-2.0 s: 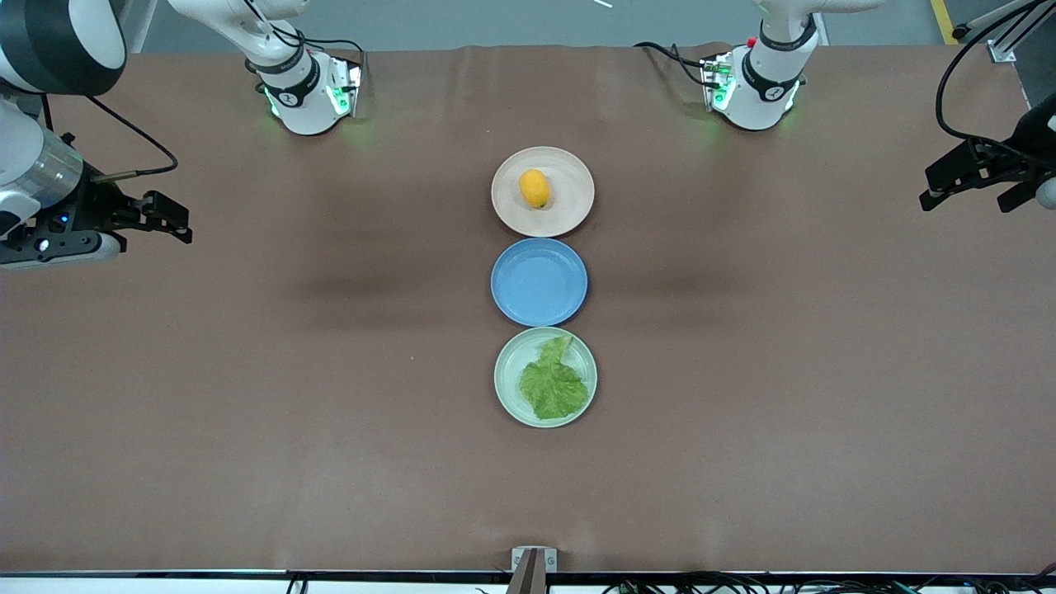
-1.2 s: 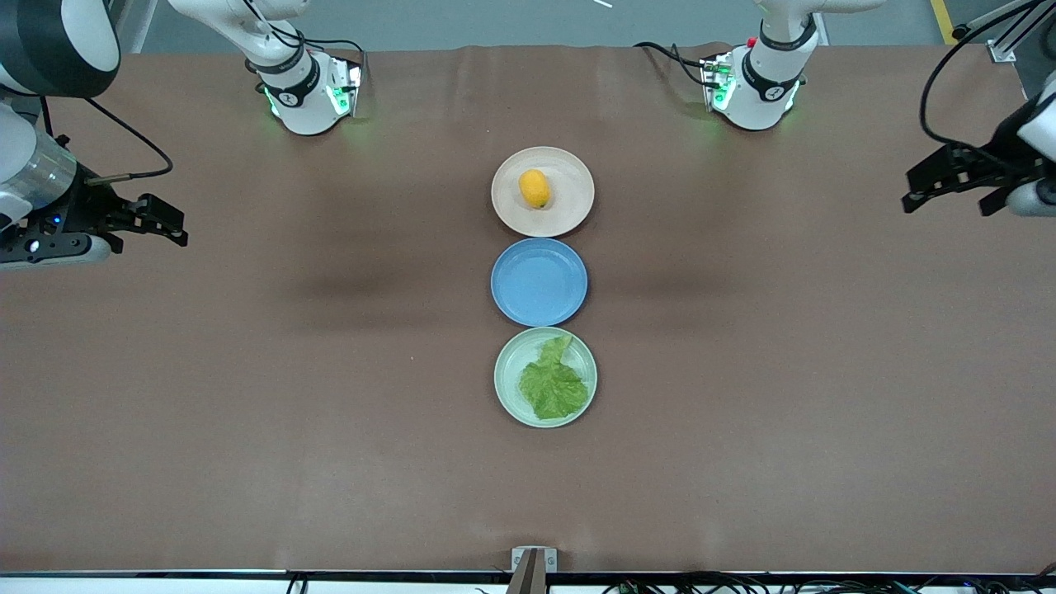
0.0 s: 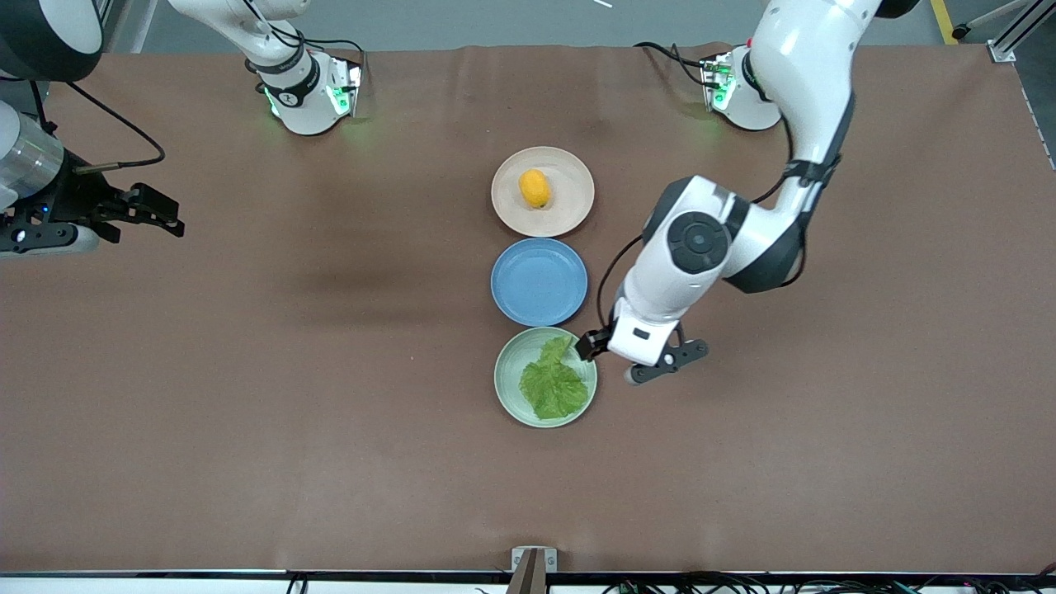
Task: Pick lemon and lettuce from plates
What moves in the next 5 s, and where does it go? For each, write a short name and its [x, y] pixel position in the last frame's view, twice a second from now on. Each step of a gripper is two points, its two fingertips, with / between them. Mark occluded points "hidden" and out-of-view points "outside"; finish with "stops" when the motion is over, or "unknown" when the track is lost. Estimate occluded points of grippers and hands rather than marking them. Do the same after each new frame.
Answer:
yellow lemon: [535, 188] [535, 188] [535, 188] [535, 188] [535, 189] [536, 191] [536, 191] [526, 206] [465, 247] [347, 301] [311, 325]
green lettuce leaf: [553, 381] [553, 381] [553, 381] [553, 381] [553, 381] [557, 382] [563, 385] [630, 367] [709, 343] [743, 339] [749, 337]
robot's left gripper: [588, 358]/[632, 340] [547, 370]/[586, 351] [547, 375]/[579, 359] [550, 376]/[578, 361] [556, 376]/[573, 367] [563, 374]/[564, 373] [554, 385]/[555, 384] [635, 371]/[636, 370] [719, 338]/[720, 337] [748, 333]/[749, 332] [755, 327]/[760, 326]
robot's right gripper: [122, 238]/[181, 232] [176, 258]/[230, 250] [311, 238]/[361, 225] [467, 190]/[512, 179] [513, 184]/[553, 173] [513, 186]/[552, 175] [516, 189]/[553, 179] [520, 199]/[546, 193] [446, 248]/[478, 249] [322, 302]/[354, 303] [286, 322]/[316, 323]

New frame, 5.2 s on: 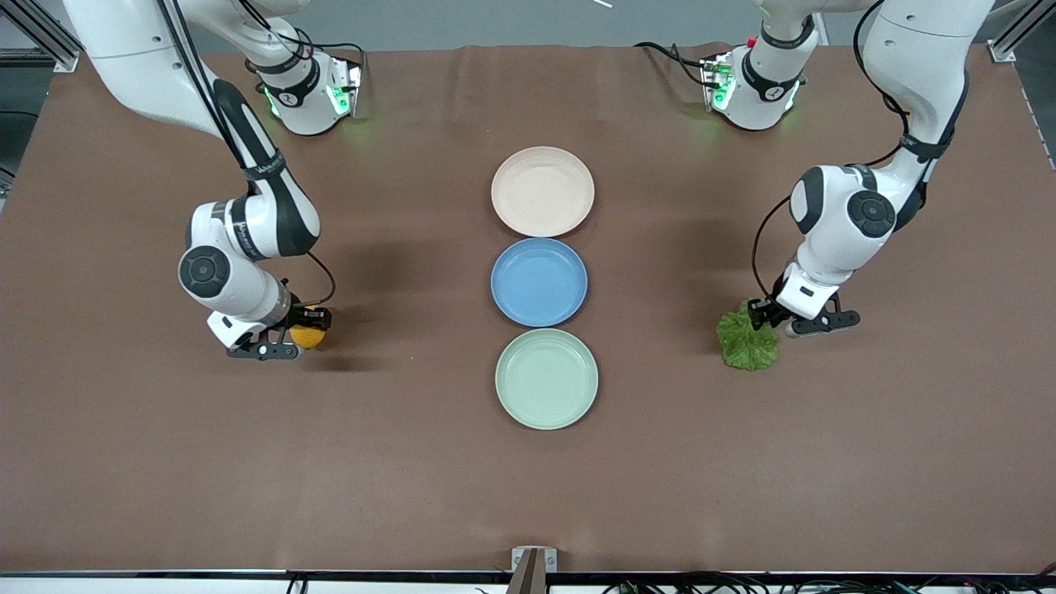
robot's left gripper: [757, 328]/[772, 325] [775, 317]/[819, 314] [834, 264]/[888, 261] [896, 220]/[962, 217] [900, 219]/[968, 216] [913, 213]/[984, 210] stops
robot's right gripper: [293, 325]/[322, 326] [294, 325]/[323, 326] [283, 328]/[311, 327] [273, 330]/[314, 329] [240, 329]/[288, 328] [168, 319]/[223, 319] [129, 320]/[187, 321] [118, 310]/[178, 310] [111, 275]/[172, 276] [118, 239]/[178, 238] [108, 233]/[168, 234]

